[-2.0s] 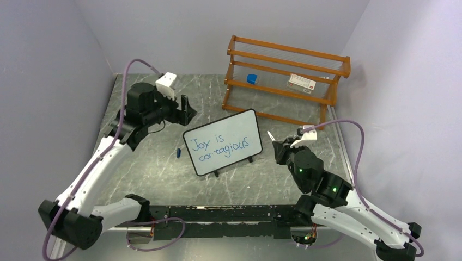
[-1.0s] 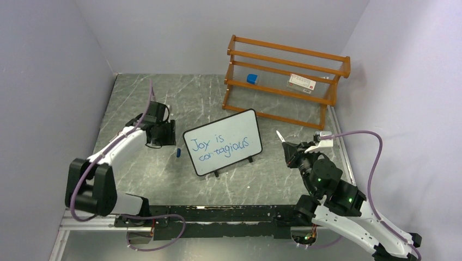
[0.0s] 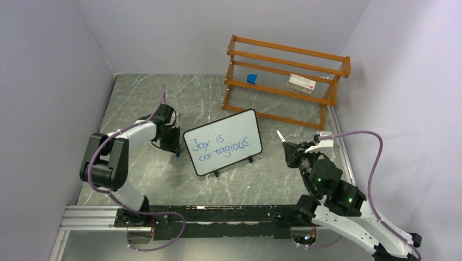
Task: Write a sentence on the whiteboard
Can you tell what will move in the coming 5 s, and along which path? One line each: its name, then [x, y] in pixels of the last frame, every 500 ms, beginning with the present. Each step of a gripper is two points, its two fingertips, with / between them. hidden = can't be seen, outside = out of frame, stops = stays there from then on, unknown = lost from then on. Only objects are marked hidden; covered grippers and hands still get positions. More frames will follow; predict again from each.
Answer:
white marker pen: [284, 141] [283, 141] [261, 139] [244, 136] [231, 133] [225, 136] [222, 135] [221, 135] [221, 134] [223, 134] [225, 134]
blue marker cap: [178, 153] [178, 153] [172, 141] [173, 126] [178, 110] [198, 118] [204, 119] [205, 118] [206, 118] [209, 119] [212, 120]
robot's left gripper: [176, 152]/[180, 151] [179, 151]/[180, 151] [174, 140]/[175, 140] [167, 121]/[168, 121] [176, 107]/[176, 107] [198, 117]/[199, 117] [201, 115]/[201, 115] [202, 115]/[202, 114] [204, 115]/[204, 115] [205, 115]/[205, 115] [209, 117]/[209, 117]
robot's right gripper: [286, 142]/[287, 142] [285, 142]/[286, 142] [265, 141]/[266, 140] [242, 135]/[244, 134] [234, 135]/[235, 134] [226, 137]/[227, 136] [225, 137]/[226, 136] [225, 137]/[226, 136] [225, 137]/[226, 136] stops

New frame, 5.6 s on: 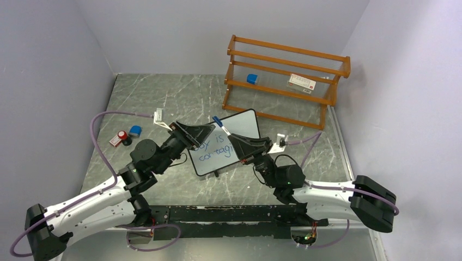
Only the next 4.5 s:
white marker pen: [228, 133] [228, 137] [229, 140] [228, 139] [229, 141] [255, 142] [274, 155] [279, 169] [281, 173] [280, 173]
blue marker cap: [217, 121] [217, 125] [217, 129] [217, 129] [218, 131] [247, 131] [270, 144] [279, 157] [283, 160] [283, 161]
robot's left gripper: [210, 125]/[214, 124] [210, 116]/[216, 117] [218, 122]/[218, 123] [218, 122]/[218, 122] [217, 122]/[217, 122] [190, 119]/[202, 120] [151, 128]/[173, 130] [137, 137]/[159, 138] [128, 140]/[149, 141] [102, 143]/[125, 141]
robot's right gripper: [230, 134]/[231, 133] [232, 139]/[233, 138] [231, 140]/[231, 140] [229, 139]/[229, 138] [229, 139]/[230, 138] [257, 134]/[258, 134] [277, 155]/[279, 156] [279, 166]/[282, 168] [276, 153]/[290, 165] [300, 140]/[318, 149]

